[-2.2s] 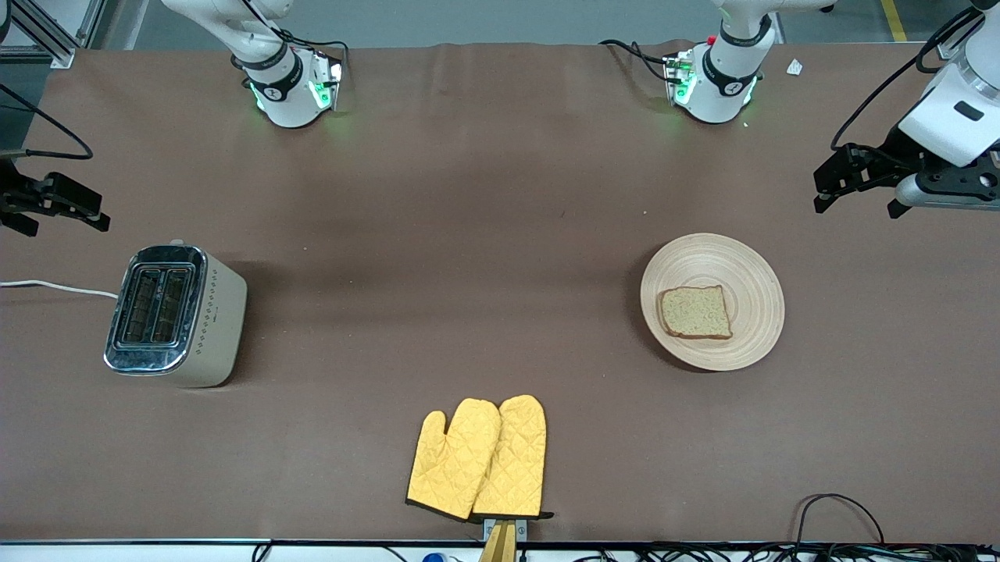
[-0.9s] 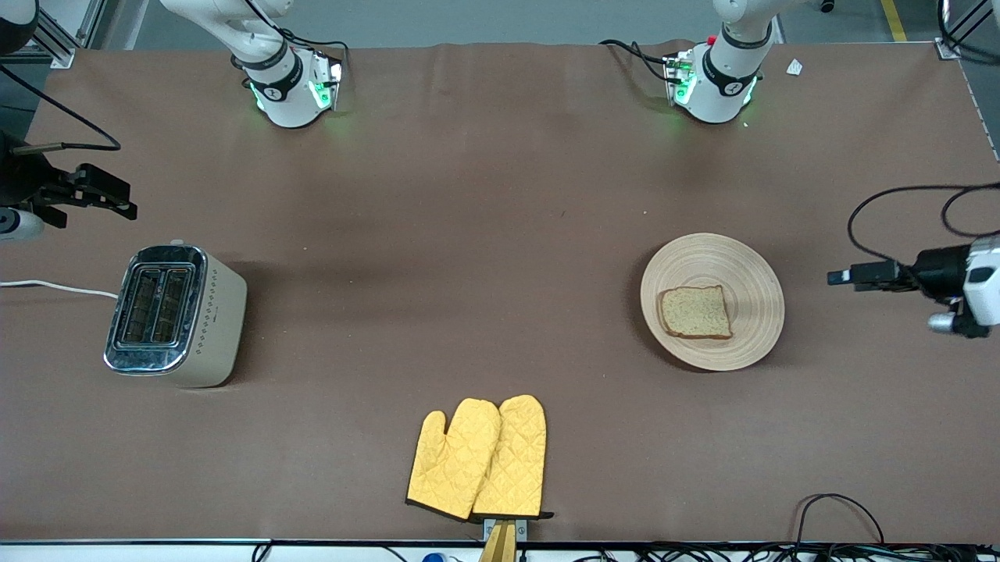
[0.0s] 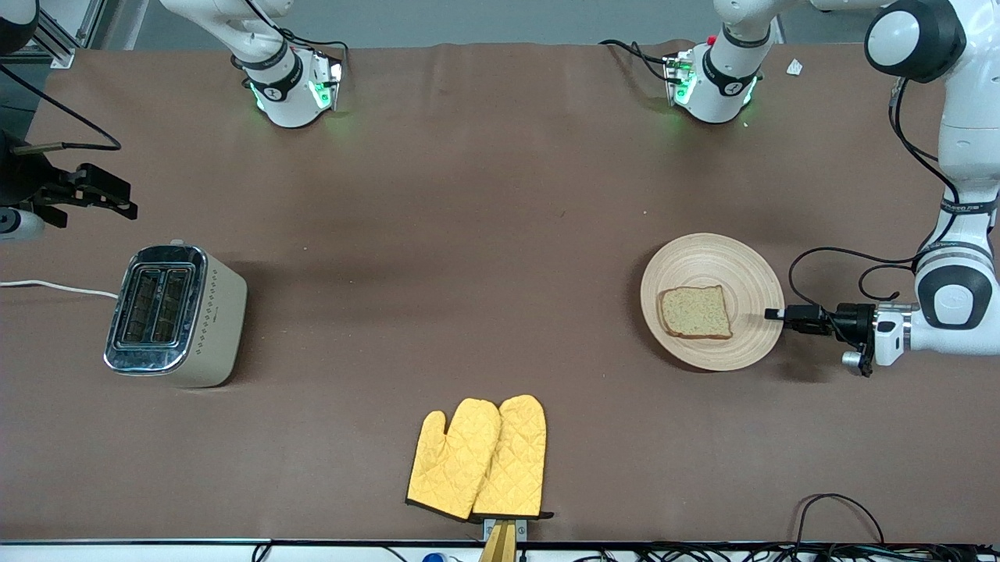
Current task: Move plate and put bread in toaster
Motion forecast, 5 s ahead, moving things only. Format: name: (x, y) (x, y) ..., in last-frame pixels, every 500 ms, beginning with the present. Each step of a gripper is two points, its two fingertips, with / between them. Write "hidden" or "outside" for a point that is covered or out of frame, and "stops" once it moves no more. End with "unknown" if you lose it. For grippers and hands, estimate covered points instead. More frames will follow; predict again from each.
round wooden plate: (712, 301) (707, 300) (643, 309) (512, 331) (423, 306) (415, 305) (407, 304) stops
slice of bread: (695, 312) (688, 311) (625, 321) (495, 343) (409, 320) (401, 318) (393, 316) stops
robot's left gripper: (766, 314)/(773, 322) (763, 316)/(763, 318) (709, 328)/(709, 329) (576, 344)/(578, 345) (478, 312)/(480, 313) (455, 307)/(462, 309) (503, 337)/(528, 345) (649, 354)/(676, 366) (767, 326)/(818, 352) (831, 245)/(903, 269) (829, 218)/(902, 231)
robot's right gripper: (69, 222)/(134, 214) (70, 221)/(135, 213) (70, 221)/(135, 213) (70, 220)/(134, 213) (70, 220)/(134, 213) (160, 245)/(219, 240) (261, 295)/(311, 291) (315, 328)/(358, 324) (343, 330)/(376, 323) (337, 331)/(361, 325) (340, 329)/(359, 324)

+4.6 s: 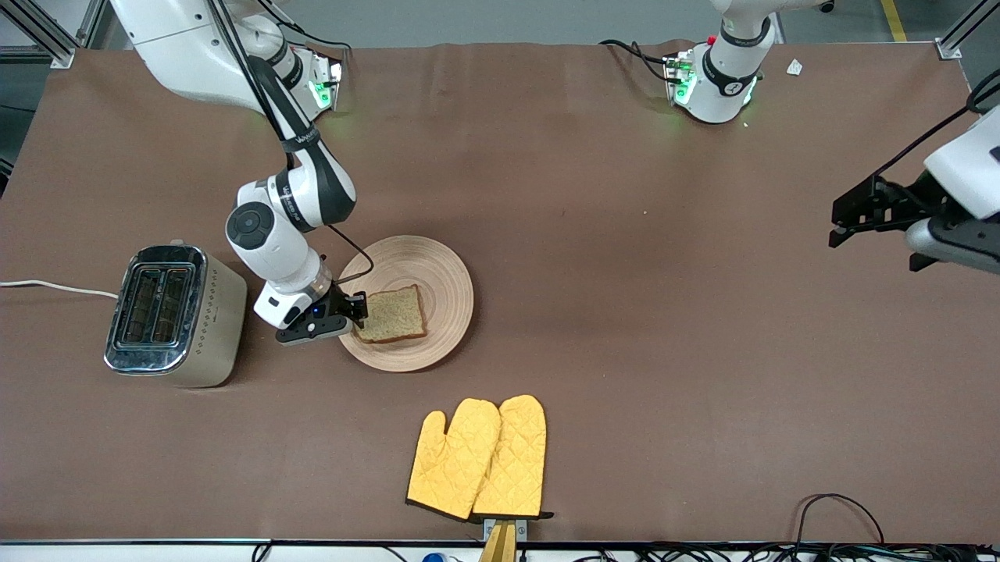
slice of bread: (389, 315) (389, 315) (389, 315) (389, 315) (389, 315) (389, 315) (368, 305) (294, 270) (218, 249) (134, 250) (107, 256)
robot's left gripper: (835, 241)/(908, 263) (826, 216)/(899, 228) (825, 198)/(892, 202) (834, 207)/(898, 207) stops
robot's right gripper: (337, 331)/(360, 325) (341, 329)/(359, 324) (344, 328)/(361, 323) (352, 329)/(368, 324) (353, 329)/(368, 325) (358, 330)/(361, 328) (356, 325)/(357, 325) (302, 274)/(303, 273) (171, 241)/(173, 241) (90, 242)/(93, 242) (49, 247)/(51, 247)

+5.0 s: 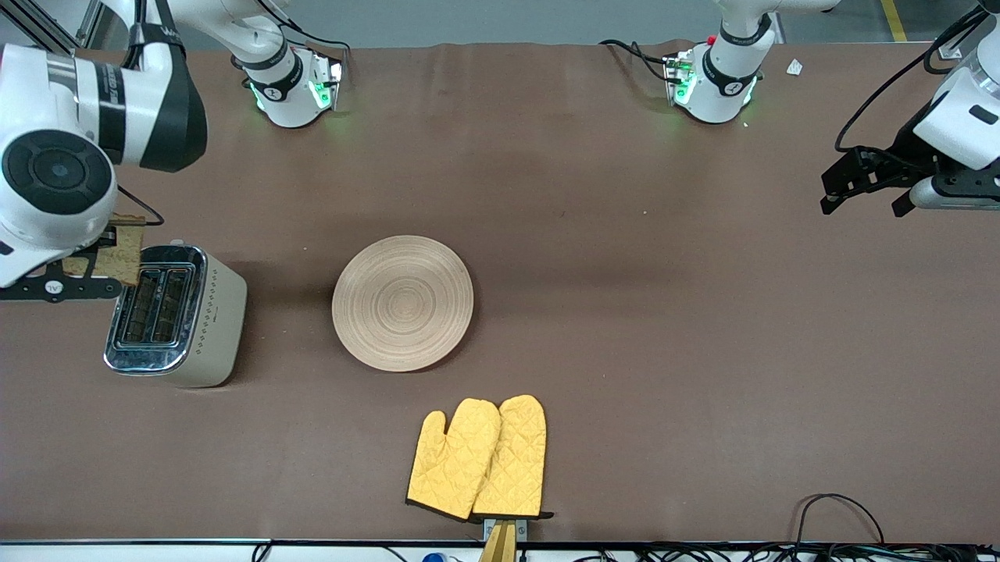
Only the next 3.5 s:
slice of bread: (106, 254) (127, 281) (147, 306) (164, 314) hidden hidden hidden (169, 306)
robot's right gripper: (49, 246)/(51, 246) (67, 274)/(69, 274) (84, 299)/(86, 299) (104, 316)/(106, 315) (115, 327)/(117, 327) (104, 332)/(134, 330) (75, 325)/(144, 325) (86, 311)/(155, 315)

